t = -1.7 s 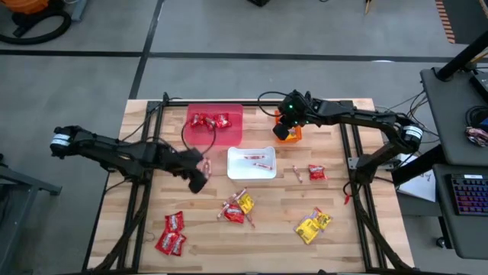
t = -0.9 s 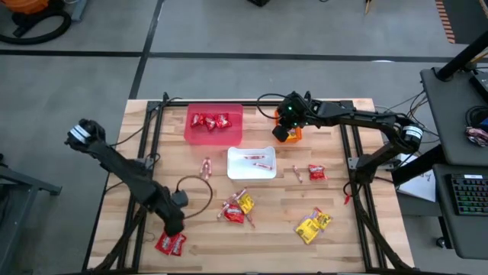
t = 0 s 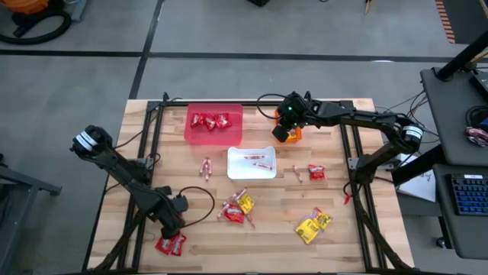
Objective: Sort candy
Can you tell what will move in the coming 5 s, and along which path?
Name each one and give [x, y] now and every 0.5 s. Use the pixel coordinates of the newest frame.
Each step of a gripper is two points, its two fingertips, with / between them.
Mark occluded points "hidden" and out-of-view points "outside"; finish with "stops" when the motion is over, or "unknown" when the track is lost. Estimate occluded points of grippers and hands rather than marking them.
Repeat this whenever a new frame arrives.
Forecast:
red candy packet: hidden [177, 215] [190, 194] [201, 147] [206, 123] [205, 127] [205, 131] hidden hidden hidden hidden
robot's left gripper: [172, 215]/[173, 217] [175, 216]/[175, 216] [188, 198]/[188, 198] [198, 144]/[198, 144] [208, 116]/[208, 116] [206, 121]/[208, 122] [199, 126]/[203, 128] [216, 131]/[219, 135] [222, 132]/[224, 136] stops
robot's right gripper: [278, 122]/[278, 122] [281, 129]/[281, 129] [277, 139]/[277, 139] [275, 137]/[275, 137] [277, 140]/[277, 140] [277, 140]/[277, 140] [277, 140]/[277, 140] [288, 149]/[288, 149] [300, 165]/[300, 165] [299, 172]/[301, 170] [295, 176]/[300, 171]

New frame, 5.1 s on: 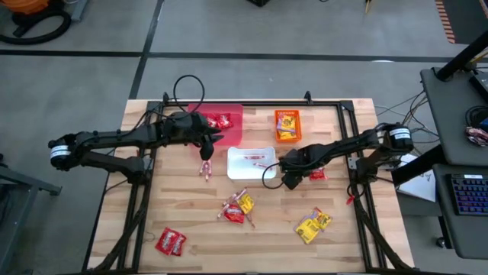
pink candy roll: hidden hidden hidden [271, 157] [254, 159] [250, 162] stops
robot's left gripper: [221, 132]/[223, 137] [221, 132]/[223, 137] [222, 134]/[224, 138] [224, 138]/[226, 143] [217, 147]/[218, 151] [210, 157]/[212, 161] [203, 161]/[206, 165] [200, 164]/[203, 167] [199, 168]/[203, 172] stops
robot's right gripper: [296, 176]/[301, 171] [297, 174]/[297, 174] [298, 166]/[298, 166] [270, 151]/[270, 151] [258, 157]/[258, 157] stops

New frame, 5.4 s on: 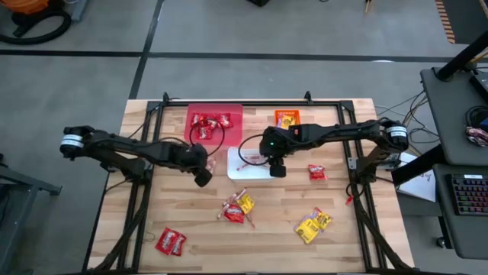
pink candy roll: [209, 163] [221, 162] [233, 161] [246, 160] stops
yellow candy packet: [320, 219] [320, 219] [320, 219] [320, 219] [320, 219] [320, 219] hidden hidden hidden hidden [308, 205]
robot's left gripper: [204, 167]/[204, 167] [235, 156]/[235, 156] [240, 159]/[240, 159] [242, 157]/[242, 161] [242, 155]/[243, 161] [243, 149]/[243, 155] [241, 142]/[241, 148] [244, 140]/[244, 146] stops
robot's right gripper: [266, 161]/[266, 154] [275, 157]/[275, 151] [281, 158]/[282, 152] [283, 161]/[284, 155] [290, 166]/[291, 160] [307, 191]/[311, 186] [322, 210]/[328, 203] [323, 220]/[329, 213] [320, 219]/[326, 211] [318, 213]/[320, 210] [317, 209]/[317, 209]

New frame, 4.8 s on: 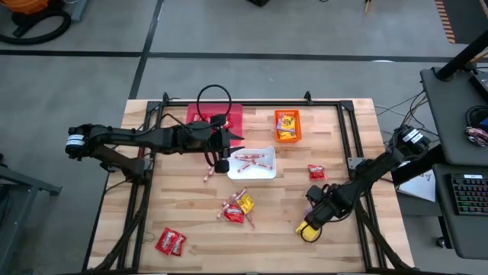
yellow candy packet: [314, 215] [300, 191] [292, 162] [288, 130] [286, 123] stops
robot's left gripper: [244, 139]/[244, 146] [242, 137]/[243, 143] [238, 137]/[239, 143] [236, 140]/[238, 146] [237, 140]/[238, 146] [237, 140]/[238, 146] [237, 140]/[238, 146] [227, 147]/[229, 152] [191, 178]/[194, 183] [182, 199]/[185, 204] [169, 219]/[174, 224]
robot's right gripper: [319, 210]/[319, 210] [308, 195]/[308, 195] [288, 155]/[288, 155] [296, 123]/[296, 123] [291, 124]/[291, 124] [291, 125]/[291, 125] [290, 126]/[291, 125] [289, 121]/[290, 121] [282, 134]/[283, 133] [279, 136]/[280, 135] [274, 131]/[275, 130]

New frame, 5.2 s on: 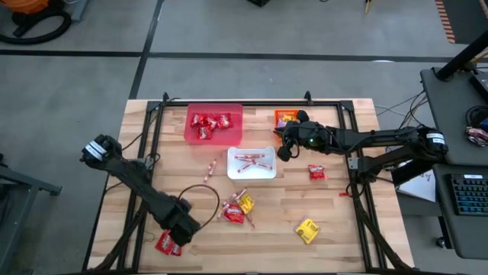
red candy packet: [167, 241] [167, 240] [167, 239] [172, 233] [174, 230] [174, 230] hidden hidden hidden hidden hidden
red candy packet: [177, 244] [177, 243] [177, 242] [181, 235] [183, 231] hidden [184, 231] stops
robot's left gripper: [165, 226]/[171, 233] [166, 233]/[171, 240] [169, 232]/[172, 237] [175, 227]/[176, 228] [177, 225]/[178, 225] [178, 232]/[186, 239] [174, 229]/[185, 237] [170, 228]/[179, 234] [171, 228]/[178, 233] [175, 231]/[175, 232] [179, 228]/[179, 228]

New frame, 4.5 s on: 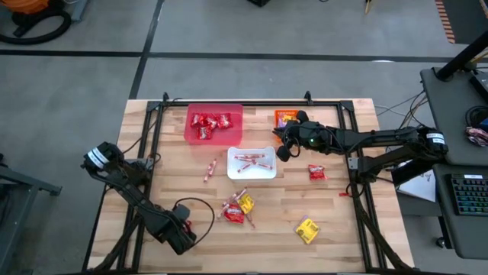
red candy packet: hidden hidden hidden hidden hidden [181, 216] [188, 195] [199, 150] [223, 119] [226, 120] [228, 123]
robot's left gripper: [175, 231]/[175, 232] [179, 228]/[179, 228] [173, 226]/[180, 232] [170, 222]/[178, 228] [174, 226]/[175, 226] [179, 224]/[179, 224] [189, 203]/[189, 203] [199, 153]/[199, 153] [227, 119]/[227, 119] [228, 114]/[228, 114] [228, 110]/[230, 114]

